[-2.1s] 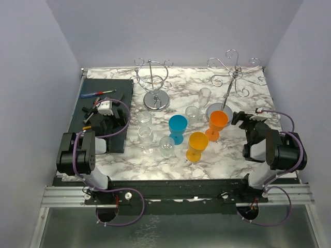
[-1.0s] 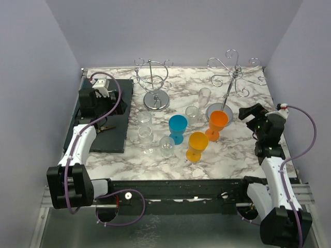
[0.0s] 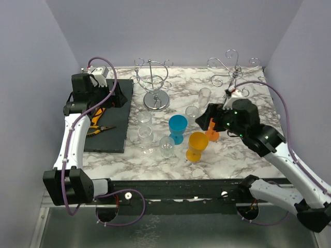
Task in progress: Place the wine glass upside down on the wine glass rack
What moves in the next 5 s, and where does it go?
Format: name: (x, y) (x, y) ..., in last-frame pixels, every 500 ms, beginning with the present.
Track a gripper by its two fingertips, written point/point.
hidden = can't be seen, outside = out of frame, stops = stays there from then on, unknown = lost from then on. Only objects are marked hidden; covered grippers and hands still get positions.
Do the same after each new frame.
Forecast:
short clear ribbed goblet: (167, 147) (167, 147) (167, 147) (166, 147) (168, 139) (168, 120) (165, 100) (161, 102) (158, 106) (148, 111) (144, 110)
robot's left gripper: (111, 99)/(127, 99) (113, 98)/(129, 98) (115, 98)/(130, 99) (116, 99)/(131, 101) (121, 98)/(136, 101) (141, 97)/(154, 105) (148, 101)/(158, 108) (154, 105)/(154, 106) (148, 103)/(148, 104) (138, 100)/(138, 101) (134, 97)/(134, 98)
robot's right gripper: (196, 120)/(212, 119) (173, 132)/(186, 128) (167, 140)/(178, 137) (169, 143)/(174, 141) (174, 139)/(174, 139) (183, 106)/(184, 105) (179, 94)/(179, 94) (172, 97)/(172, 97) (162, 111)/(177, 103) (155, 113)/(170, 101) (141, 123)/(152, 109)

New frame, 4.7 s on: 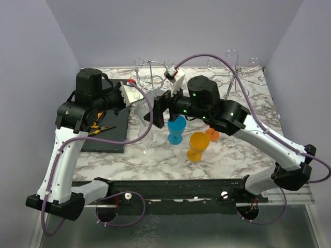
short clear ribbed goblet: (145, 112) (143, 109) (142, 107) (142, 109) (142, 110) (144, 109) (168, 105) (204, 101) (235, 99) (250, 101) (262, 103)
robot's left gripper: (136, 98)/(136, 99) (135, 96)/(135, 97) (135, 93)/(135, 94) (135, 96)/(135, 97) (135, 96)/(135, 97) (134, 94)/(135, 97) (130, 81)/(139, 105) (131, 79)/(142, 102) (134, 80)/(146, 102) (138, 80)/(149, 102) (141, 81)/(151, 102)
robot's right gripper: (145, 117)/(159, 104) (140, 125)/(150, 111) (138, 126)/(145, 116) (139, 123)/(148, 112) (135, 123)/(143, 112) (135, 122)/(142, 113) (161, 105)/(173, 96) (204, 102)/(220, 97) (228, 102)/(245, 103) (238, 104)/(253, 108) (255, 106)/(269, 112)

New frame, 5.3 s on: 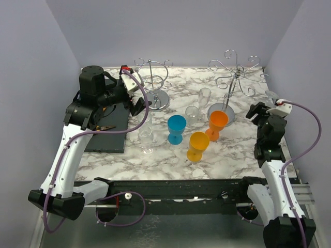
short clear ribbed goblet: (268, 103) (254, 102) (252, 98) (250, 95) (248, 91) (244, 96) (244, 100) (246, 100) stops
robot's left gripper: (142, 82)/(152, 102) (144, 82)/(153, 103) (146, 84)/(154, 105) (146, 85)/(154, 105) (146, 85)/(154, 105) (146, 85)/(155, 106) (147, 85)/(155, 106) (147, 86)/(155, 107) (147, 86)/(155, 107) (148, 86)/(156, 107) (153, 83)/(161, 101)
robot's right gripper: (254, 105)/(267, 110) (244, 105)/(257, 105) (247, 101)/(261, 99) (241, 100)/(254, 97) (237, 98)/(248, 94) (234, 102)/(245, 96) (234, 105)/(246, 100) (235, 105)/(248, 101) (239, 104)/(251, 102) (237, 104)/(253, 102) (242, 104)/(261, 100)

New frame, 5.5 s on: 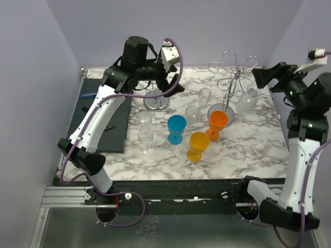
short clear ribbed goblet: (248, 100) (248, 100) (248, 100) (248, 100) (248, 100) (246, 100) (239, 97) (226, 92) (215, 90) stops
robot's left gripper: (177, 70)/(184, 89) (207, 83)/(206, 103) (223, 84)/(221, 96) (227, 90)/(225, 97) (226, 88)/(224, 94) (224, 88)/(224, 89) (217, 76)/(217, 78) (212, 69)/(211, 71) (211, 63)/(211, 65) (207, 52)/(209, 67) (183, 50)/(191, 67)
robot's right gripper: (254, 68)/(272, 70) (259, 54)/(271, 60) (258, 55)/(269, 60) (254, 55)/(261, 59) (251, 55)/(255, 57) (252, 56)/(254, 58) (261, 60)/(263, 62) (262, 67)/(264, 68) (262, 72)/(263, 74) (260, 70)/(263, 73) (257, 67)/(265, 73)

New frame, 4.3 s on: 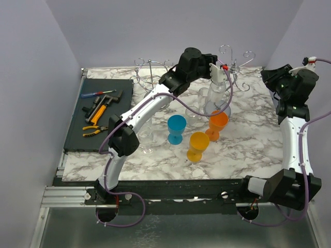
tall clear champagne flute: (203, 100) (203, 100) (203, 100) (203, 100) (203, 100) (202, 100) (197, 101) (195, 100) (182, 86) (166, 74) (157, 40)
robot's left gripper: (211, 56)/(211, 65) (191, 49)/(197, 67) (179, 63)/(190, 77) (187, 75)/(198, 85) (191, 80)/(203, 87) (193, 86)/(202, 91) (193, 94)/(195, 95) (191, 93)/(192, 94) (182, 77)/(183, 79) (157, 67)/(159, 69) (139, 36)/(142, 38)
robot's right gripper: (261, 72)/(263, 74) (257, 69)/(263, 73) (261, 61)/(274, 71) (273, 62)/(289, 72) (268, 71)/(284, 81) (269, 73)/(285, 82) (270, 73)/(284, 82) (271, 73)/(284, 82) (268, 62)/(284, 72) (265, 47)/(275, 57) (202, 30)/(210, 38)

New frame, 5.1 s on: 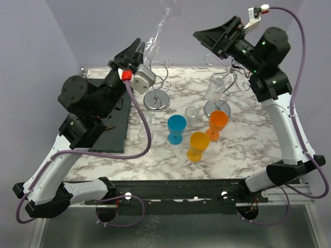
tall clear champagne flute: (156, 36) (167, 43) (165, 42) (166, 42) (179, 45) (207, 56) (185, 94) (185, 97) (188, 100) (190, 101) (193, 102)
robot's left gripper: (141, 39)/(144, 42) (151, 50)/(153, 52) (152, 55)/(154, 57) (153, 58)/(155, 60) (149, 58)/(161, 71) (150, 77)/(162, 94) (151, 55)/(169, 79) (172, 61)/(183, 86) (174, 68)/(181, 85) (177, 74)/(178, 75) (178, 73)/(181, 81)
robot's right gripper: (195, 33)/(201, 41) (154, 52)/(156, 55) (149, 50)/(150, 51) (151, 51)/(151, 51) (161, 51)/(166, 49) (193, 73)/(203, 67) (178, 111)/(186, 102) (179, 115)/(185, 106) (181, 117)/(187, 108) (184, 117)/(190, 107) (186, 115)/(193, 105)

